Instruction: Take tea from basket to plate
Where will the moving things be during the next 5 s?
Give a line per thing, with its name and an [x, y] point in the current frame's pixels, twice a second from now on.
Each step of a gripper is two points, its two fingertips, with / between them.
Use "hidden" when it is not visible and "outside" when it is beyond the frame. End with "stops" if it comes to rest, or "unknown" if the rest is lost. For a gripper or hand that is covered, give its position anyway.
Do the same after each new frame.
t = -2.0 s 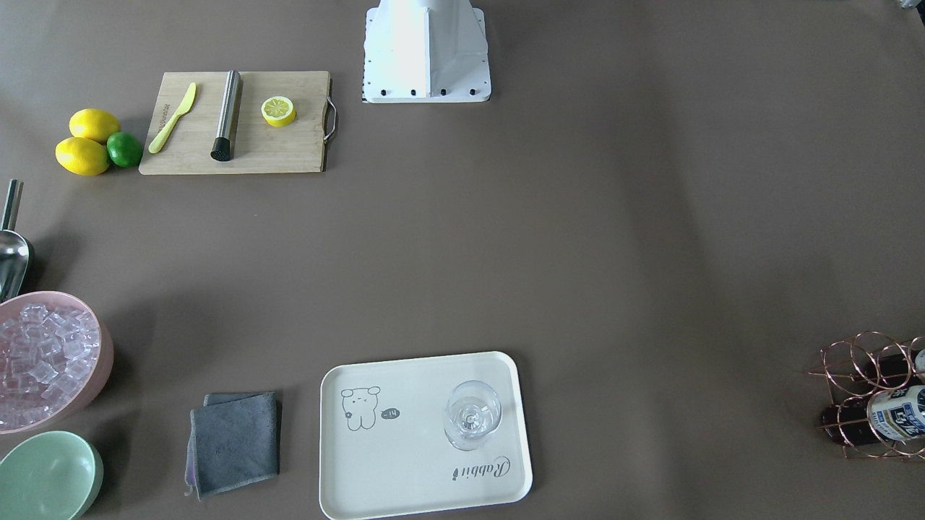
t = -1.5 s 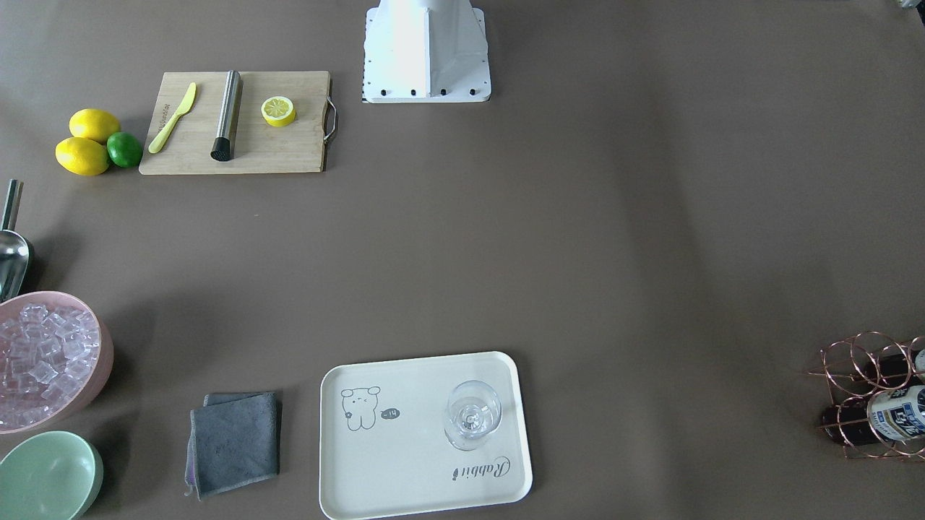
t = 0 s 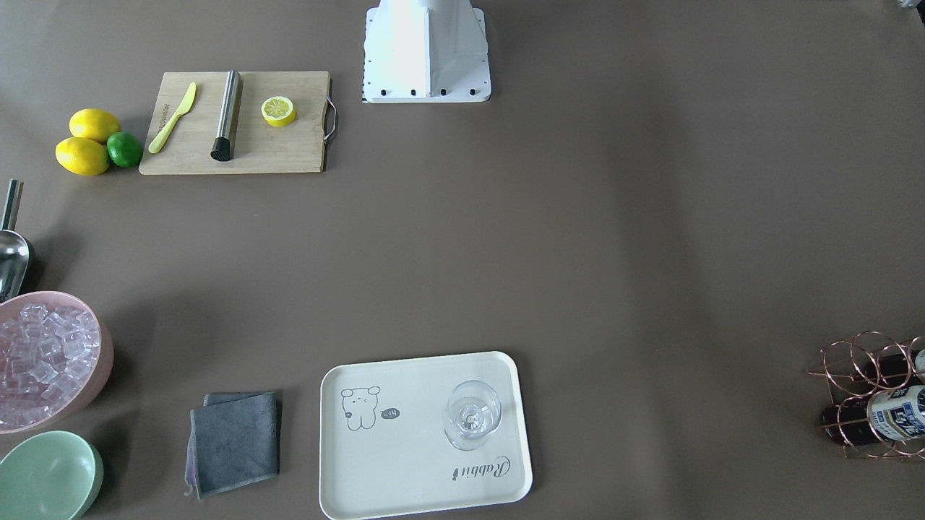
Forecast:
copper wire basket: [913, 396] [913, 396] [913, 396] [913, 396] [913, 396] [913, 396] [913, 396] [913, 396] [913, 396] [909, 391] [849, 325]
tea bottle with white cap: [887, 416] [887, 416] [887, 416] [887, 416] [887, 416] [887, 416] [887, 416] [887, 416] [887, 416] [883, 412] [815, 351]
tea bottle with white cap: [913, 365] [913, 365] [913, 365] [913, 365] [913, 365] [913, 365] [913, 365] [913, 365] [913, 365] [909, 361] [850, 295]
robot's right gripper: outside outside outside outside [66, 212]/[15, 254] [118, 213]/[72, 263] [158, 224]/[116, 282] [193, 227]/[153, 287] [225, 232]/[187, 288] [240, 207]/[208, 263] [241, 202]/[210, 258]

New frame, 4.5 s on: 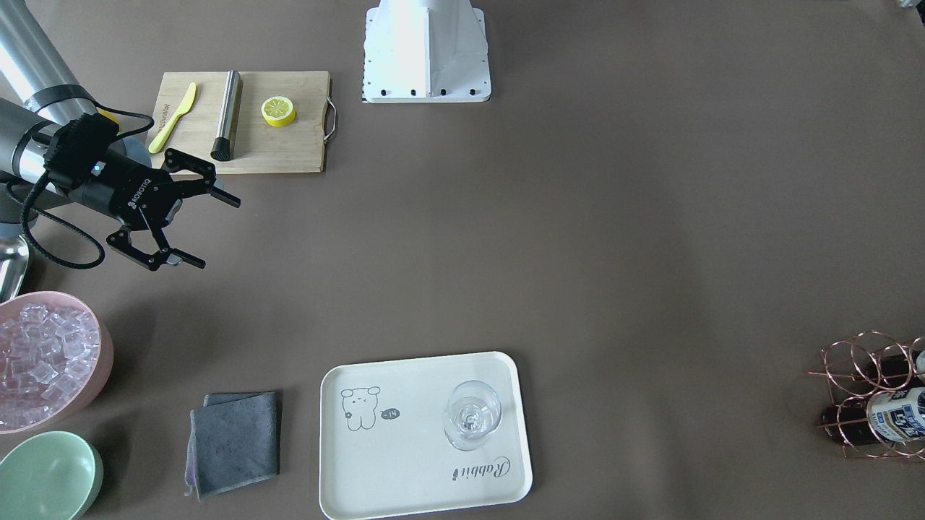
copper wire basket: [913, 396] [853, 330] [792, 264] [715, 223] [626, 202] [541, 183] [488, 181] [435, 179] [425, 175] stops
tea bottle with white cap: [887, 416] [820, 355] [753, 295] [673, 258] [582, 239] [496, 221] [440, 213] [383, 204] [371, 197] stops
tea bottle with white cap: [913, 365] [854, 300] [795, 234] [716, 193] [622, 173] [534, 154] [484, 153] [434, 152] [424, 149] stops
tea bottle with white cap: hidden hidden [840, 263] [787, 246] [695, 216] [607, 191] [550, 194] [493, 198] [480, 196] stops
robot's left gripper: outside outside outside [797, 154]/[808, 168] [652, 112]/[662, 125] [547, 101]/[553, 113] [480, 88]/[483, 100] [443, 88]/[444, 100] [434, 109]/[435, 121] stops
robot's right gripper: [240, 208]/[207, 263] [241, 203]/[209, 259] [274, 170]/[253, 225] [303, 141]/[295, 193] [299, 142]/[290, 190] [297, 146]/[287, 190] [294, 150]/[283, 195] [289, 154]/[277, 200] [289, 157]/[276, 204] [296, 151]/[285, 200] [322, 136]/[315, 189]

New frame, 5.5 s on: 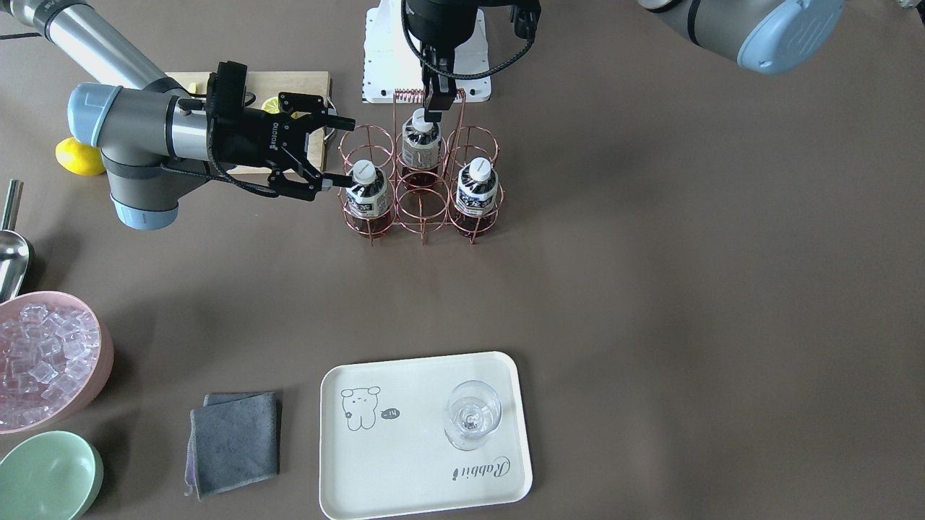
copper wire basket: [422, 175] [422, 175] [422, 175] [422, 175] [422, 175] [422, 176] [422, 176] [421, 179] [421, 182] [441, 190] [474, 202]
tea bottle with white cap: [369, 198] [369, 198] [369, 198] [369, 198] [368, 198] [368, 198] [367, 197] [363, 187] [359, 176] [337, 229] [313, 325]
tea bottle with white cap: [421, 149] [421, 149] [421, 149] [421, 149] [421, 149] [421, 149] [420, 149] [417, 152] [414, 156] [435, 164] [471, 179]
tea bottle with white cap: [476, 196] [476, 196] [476, 196] [476, 196] [476, 196] [476, 196] [476, 196] [476, 196] [476, 196] [501, 205] [541, 220]
robot's left gripper: [429, 113]/[431, 125] [428, 112]/[430, 124] [428, 112]/[430, 124] [429, 112]/[431, 124] [429, 112]/[431, 124] [432, 114]/[434, 126] [434, 115]/[436, 127] [436, 118]/[438, 130] [437, 120]/[439, 132] [441, 121]/[443, 133] [477, 121]/[481, 134]
robot's right gripper: [355, 128]/[352, 180] [366, 131]/[362, 183] [375, 150]/[368, 202] [378, 156]/[372, 201] [380, 167]/[378, 186] [379, 165]/[377, 184] [379, 160]/[377, 179] [376, 152]/[373, 171] [369, 125]/[364, 147] [326, 126]/[316, 150] [291, 268]/[272, 293]

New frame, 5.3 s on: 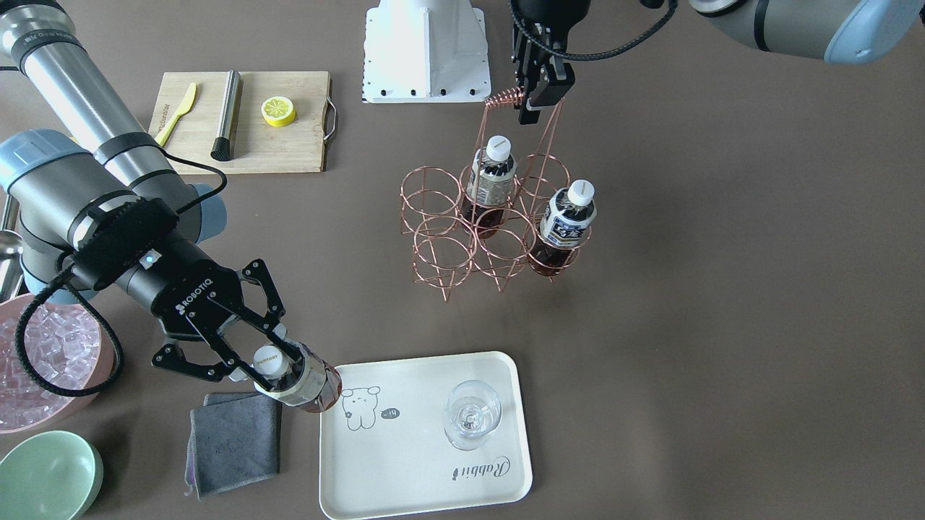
copper wire basket: [493, 209] [619, 256] [746, 302] [844, 342] [876, 363] [907, 385] [914, 397] [906, 402] stops
tea bottle with white cap: [299, 377] [317, 393] [334, 409] [348, 418] [354, 412] [359, 406] [362, 406] stops
tea bottle with white cap: [490, 188] [620, 229] [750, 270] [849, 306] [876, 329] [904, 352] [912, 362] stops
tea bottle with white cap: [564, 228] [692, 277] [821, 326] [912, 361] hidden hidden hidden hidden hidden hidden hidden
robot's left gripper: [522, 115]/[527, 127] [655, 145]/[661, 158] [859, 206]/[869, 222] outside outside outside outside outside outside outside outside
robot's right gripper: [296, 358]/[274, 382] [311, 424]/[285, 444] [341, 419]/[317, 437] [358, 408]/[334, 424] [367, 398]/[344, 413] [371, 391]/[348, 406] [367, 392]/[342, 409] [382, 362]/[330, 401] [365, 366]/[309, 413] [323, 370]/[261, 433] [290, 342]/[242, 408]

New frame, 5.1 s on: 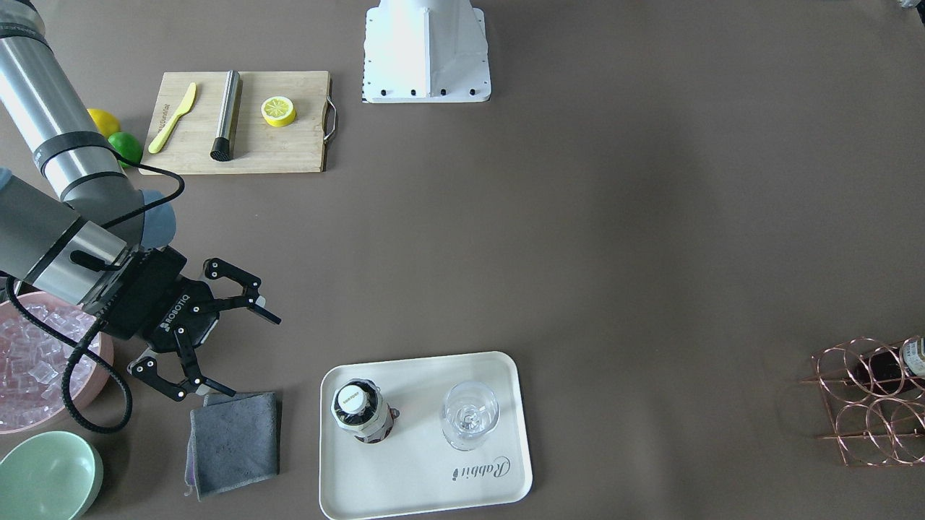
robot's right gripper: [278, 326]/[237, 391] [223, 243]/[206, 303] [161, 199]/[138, 255] [43, 179]/[5, 222] outside outside outside outside stops

